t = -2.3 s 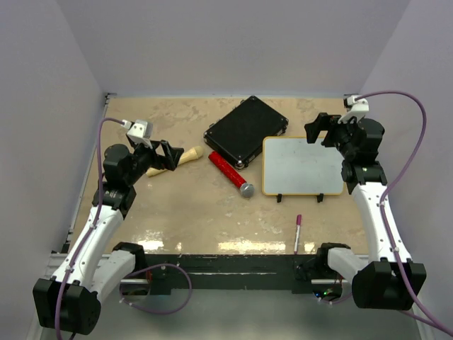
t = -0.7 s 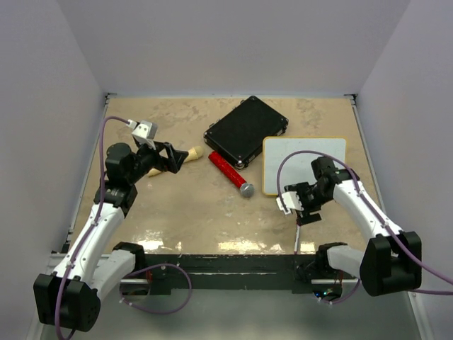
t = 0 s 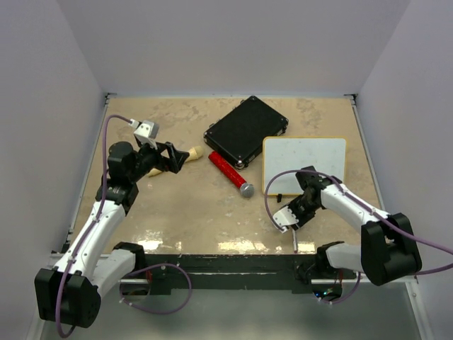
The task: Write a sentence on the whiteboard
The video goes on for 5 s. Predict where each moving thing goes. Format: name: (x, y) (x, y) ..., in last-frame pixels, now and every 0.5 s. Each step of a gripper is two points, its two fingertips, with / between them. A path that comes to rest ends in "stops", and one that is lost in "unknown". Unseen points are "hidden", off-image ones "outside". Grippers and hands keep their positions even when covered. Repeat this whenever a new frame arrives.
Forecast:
white marker pen: (294, 234) (276, 230) (272, 229) (257, 216) (246, 206) (241, 202) (237, 200) (236, 200) (230, 196) (224, 195) (217, 191)
magenta marker cap: hidden hidden hidden (267, 208) (261, 205) (257, 204) (255, 204) (254, 203) (246, 198) (252, 200) (262, 206)
robot's left gripper: (168, 146)/(188, 153) (169, 146)/(189, 154) (172, 147)/(191, 155) (201, 170)/(212, 178) (227, 199)/(234, 203) (237, 200)/(243, 203) (238, 200)/(242, 202) (239, 200)/(240, 200) (229, 192)/(231, 193) (222, 194)/(223, 195) (217, 190)/(219, 191)
robot's right gripper: (297, 219)/(291, 212) (292, 219)/(287, 213) (282, 220)/(280, 218) (270, 211)/(269, 209) (260, 205)/(260, 204) (256, 205)/(256, 203) (253, 205)/(253, 203) (253, 206)/(252, 204) (247, 198)/(246, 196) (256, 203)/(255, 201) (264, 206)/(264, 202)

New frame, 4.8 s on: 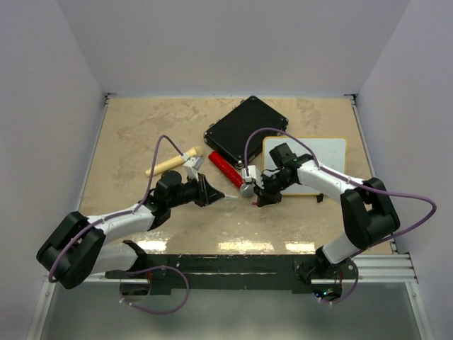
white marker pen: (222, 195) (213, 183) (208, 173) (205, 185) (206, 187) (207, 188) (206, 187) (206, 186) stops
magenta marker cap: (258, 203) (266, 208) stops
robot's left gripper: (222, 194)/(223, 194) (214, 183)/(215, 184) (204, 165)/(206, 166) (206, 184)/(207, 185) (207, 185)/(208, 187) (208, 186)/(208, 188) (207, 186)/(208, 188) (206, 184)/(207, 186) stops
robot's right gripper: (258, 204)/(258, 203) (269, 211)/(269, 201) (298, 159)/(302, 139) (305, 147)/(310, 126) (301, 146)/(304, 128) (301, 150)/(303, 136) (305, 133)/(316, 113) (342, 151)/(364, 139) (336, 168)/(350, 161) (327, 171)/(333, 164) (326, 169)/(329, 164)

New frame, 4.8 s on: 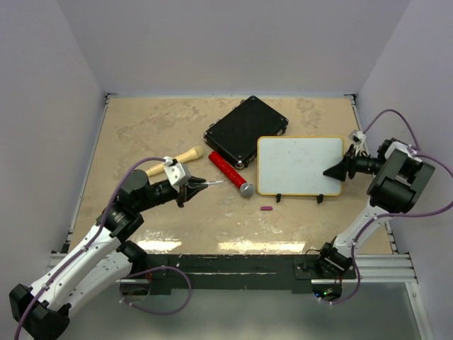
yellow-framed whiteboard: (300, 166) (297, 160) (298, 154) (291, 153) (277, 155) (267, 152) (259, 143) (243, 145) (236, 158) (235, 162) (235, 162)
white marker pen: (205, 183) (205, 183) (206, 183) (206, 183) (205, 183) (204, 181) (201, 177) (197, 172) (194, 177) (193, 173) (192, 172)
robot's left gripper: (206, 182)/(207, 184) (206, 182)/(207, 184) (207, 182)/(208, 184) (207, 182)/(207, 184) (207, 182)/(208, 184) (206, 181)/(207, 182) (202, 175)/(203, 177) (196, 170)/(197, 171) (193, 178)/(195, 178) (191, 173)/(192, 173) (188, 170)/(189, 171)
robot's right gripper: (324, 172)/(328, 166) (325, 166)/(325, 166) (329, 159)/(329, 158) (320, 159)/(320, 158) (304, 161)/(304, 160) (294, 158)/(295, 157) (286, 149)/(286, 148) (275, 146)/(275, 146) (264, 164)/(264, 163) stops

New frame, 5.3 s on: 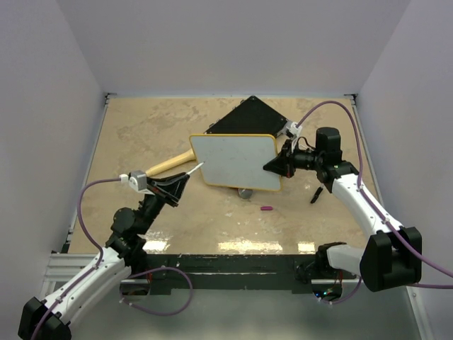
yellow-framed whiteboard: (236, 162) (234, 162) (233, 162) (233, 159) (235, 156) (237, 154) (237, 154) (237, 153) (240, 152) (241, 150) (252, 139)
white marker pen: (190, 172) (189, 173) (186, 172) (185, 168) (184, 168) (184, 167) (185, 168) (186, 167) (189, 167) (190, 157) (195, 153)
robot's left gripper: (186, 173)/(187, 174) (186, 174)/(187, 174) (184, 172)/(186, 173) (182, 169)/(183, 169) (181, 169)/(182, 169) (181, 168)/(182, 169) (181, 169)/(182, 169) (183, 169)/(184, 170) (185, 167)/(186, 168) (187, 159)/(188, 160) (192, 151)/(193, 152)
robot's right gripper: (264, 166)/(264, 165) (264, 166)/(264, 166) (262, 167)/(262, 166) (263, 163)/(263, 163) (266, 161)/(266, 160) (267, 158)/(267, 158) (267, 159)/(267, 159) (268, 158)/(268, 158) (270, 157)/(270, 157) (271, 156)/(271, 156) (282, 146)/(282, 146)

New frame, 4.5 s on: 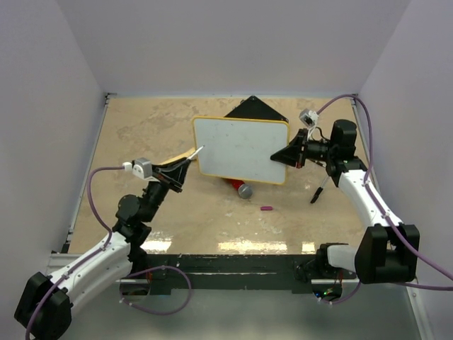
yellow-framed whiteboard: (241, 150) (253, 137) (261, 129) stops
white marker pen: (190, 157) (196, 152) (203, 143) (212, 127) (217, 119) (215, 117) (214, 116) (214, 121) (213, 129) (214, 126) (214, 119)
robot's left gripper: (187, 158)/(189, 159) (192, 150)/(194, 151) (200, 147)/(202, 148) (210, 127)/(211, 128) (217, 118)/(218, 119) (215, 116)/(216, 117) (214, 115)/(216, 116) (214, 117)/(216, 117) (214, 128)/(215, 129) (215, 124)/(216, 125) (214, 117)/(215, 117)
robot's right gripper: (272, 155)/(272, 155) (283, 145)/(283, 145) (287, 138)/(287, 138) stops

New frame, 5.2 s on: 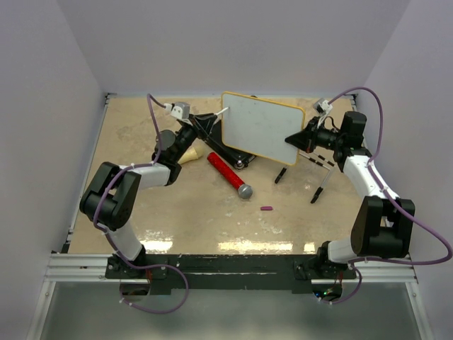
white marker pen: (214, 115) (214, 115) (215, 115) (217, 116) (218, 117) (217, 121) (216, 123) (218, 123) (219, 126) (217, 127) (217, 120)
robot's left gripper: (214, 114)/(215, 115) (214, 113)/(216, 114) (214, 114)/(216, 114) (215, 114)/(216, 115) (217, 116)/(219, 116) (218, 118)/(219, 118) (215, 122)/(217, 122) (218, 122)/(219, 122) (220, 125)/(222, 126) (217, 125)/(218, 126) (218, 119)/(219, 119)

